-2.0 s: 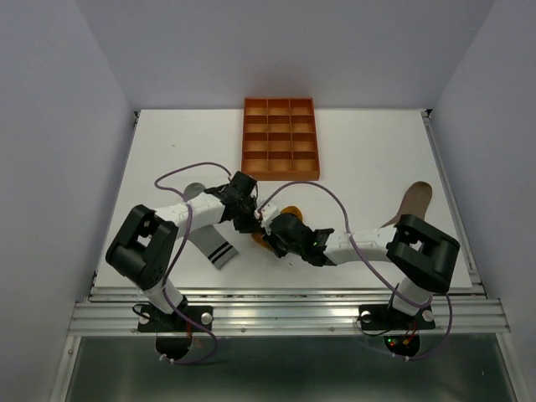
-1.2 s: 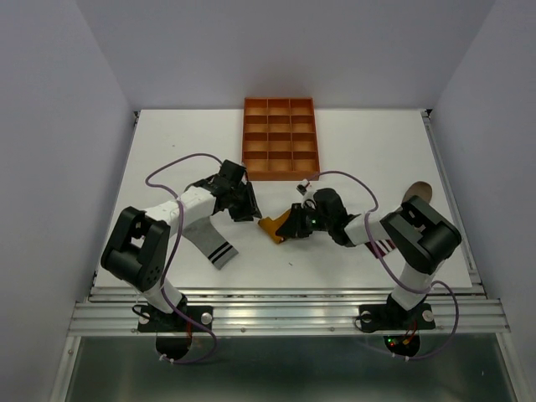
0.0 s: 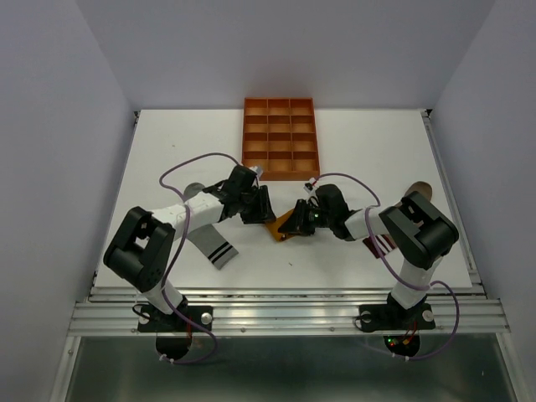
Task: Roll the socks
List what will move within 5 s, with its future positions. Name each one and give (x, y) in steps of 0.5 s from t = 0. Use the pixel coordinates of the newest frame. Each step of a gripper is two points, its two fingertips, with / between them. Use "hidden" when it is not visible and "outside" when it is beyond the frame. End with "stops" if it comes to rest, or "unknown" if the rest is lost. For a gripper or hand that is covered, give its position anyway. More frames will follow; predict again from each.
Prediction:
orange sock: (286, 224) (288, 223) (291, 222) (292, 221) (293, 221) (293, 221) (294, 221) (288, 223) (269, 227) (250, 232) (244, 234)
robot's left gripper: (265, 221)/(275, 219) (266, 221)/(274, 220) (270, 219)/(277, 218) (272, 219)/(279, 218) (272, 219)/(280, 218) (273, 219)/(280, 219) (273, 220)/(281, 220) (271, 222)/(279, 221) (243, 202)/(251, 199) (263, 211)/(266, 211) (261, 221)/(261, 221)
robot's right gripper: (282, 231)/(284, 232) (282, 231)/(284, 231) (285, 225)/(289, 225) (286, 225)/(295, 222) (279, 232)/(289, 225) (277, 229)/(287, 221) (277, 230)/(287, 222) (280, 230)/(285, 227) (266, 239)/(270, 234) (242, 245)/(244, 239) (244, 248)/(246, 242)

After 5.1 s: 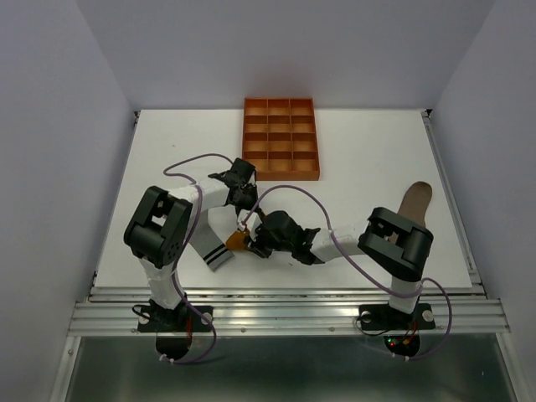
orange sock: (245, 234) (248, 235) (253, 234) (256, 235) (260, 235) (262, 235) (263, 234) (266, 234) (273, 230) stops
robot's left gripper: (261, 220)/(261, 220) (260, 219)/(260, 219) (260, 215)/(260, 215) (251, 197)/(256, 196) (240, 233)/(251, 229) (247, 235)/(257, 232) (249, 238)/(259, 236) (252, 240)/(260, 238) (265, 233)/(266, 233) stops
robot's right gripper: (245, 249)/(247, 244) (250, 250)/(253, 245) (256, 244)/(259, 243) (260, 247)/(262, 247) (263, 245)/(266, 246) (264, 245)/(267, 246) (266, 244)/(268, 246) (267, 244)/(269, 245) (271, 236)/(275, 237) (273, 220)/(282, 218) (266, 235)/(274, 226)

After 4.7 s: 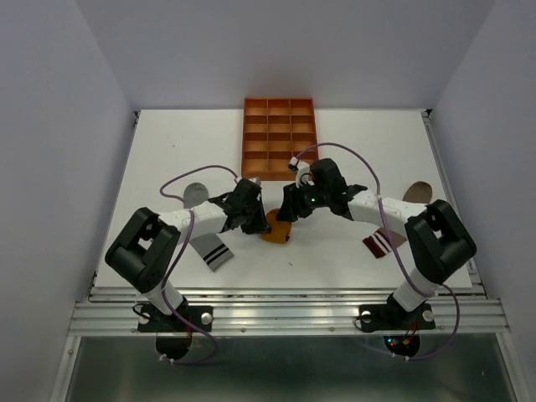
orange sock: (276, 228) (276, 229) (274, 229) (273, 229) (271, 230) stops
robot's left gripper: (267, 232)/(268, 232) (267, 232)/(268, 232) (267, 232)/(268, 232) (267, 232)/(269, 232) (267, 232)/(268, 231) (242, 233)/(264, 225) (239, 226)/(261, 218) (243, 235)/(264, 227) (249, 235)/(266, 229) (263, 227)/(263, 227) (263, 226)/(263, 226)
robot's right gripper: (275, 219)/(283, 214) (268, 236)/(275, 226) (270, 241)/(278, 231) (273, 242)/(281, 232) (274, 239)/(279, 232) (270, 240)/(275, 234) (268, 239)/(273, 236) (270, 236)/(274, 236) (272, 235)/(275, 236) (273, 234)/(276, 235) (277, 223)/(286, 220)

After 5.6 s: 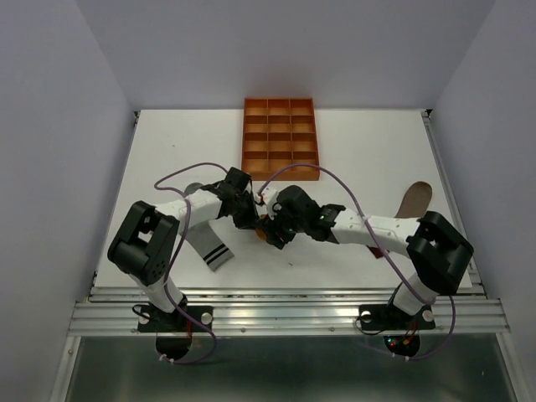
robot's left gripper: (261, 227)/(261, 227) (260, 229)/(260, 229) (260, 229)/(261, 228) (260, 229)/(261, 229) (260, 229)/(261, 229) (253, 228)/(263, 225) (247, 220)/(258, 216) (247, 207)/(260, 201) (249, 220)/(265, 214) (253, 226)/(270, 219) (261, 225)/(271, 221)

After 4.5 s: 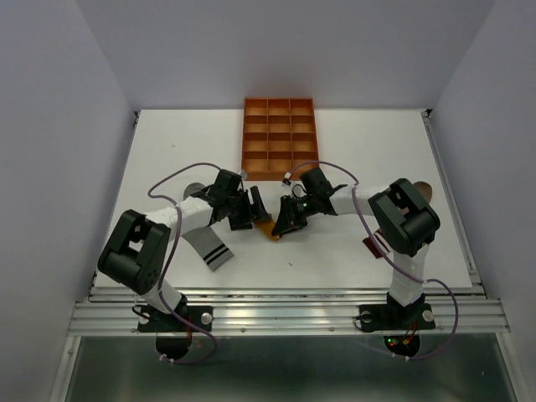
robot's left gripper: (253, 226)/(270, 219) (261, 225)/(271, 221) stops
robot's right gripper: (274, 234)/(277, 234) (274, 234)/(276, 234) (272, 229)/(282, 228) (265, 229)/(277, 218) (265, 229)/(278, 217) (267, 231)/(279, 220) (266, 230)/(277, 222) stops

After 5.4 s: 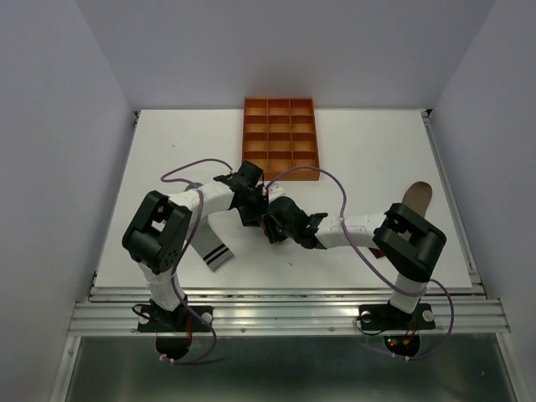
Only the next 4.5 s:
orange sock: (269, 228) (279, 221) (295, 193) (310, 167) (309, 155) (307, 144) (302, 153) (299, 158) stops
robot's left gripper: (260, 224)/(273, 219) (259, 214)/(277, 206) (250, 196)/(268, 187) (229, 160)/(245, 153) (235, 160)/(248, 157) (241, 165)/(248, 164) stops
robot's right gripper: (269, 231)/(277, 227) (276, 233)/(284, 230) (292, 221)/(301, 218) (311, 170)/(319, 169) (318, 147)/(326, 145) (308, 150)/(315, 147) (301, 160)/(308, 155) (301, 164)/(307, 159) (307, 165)/(313, 161) (305, 166)/(311, 162)

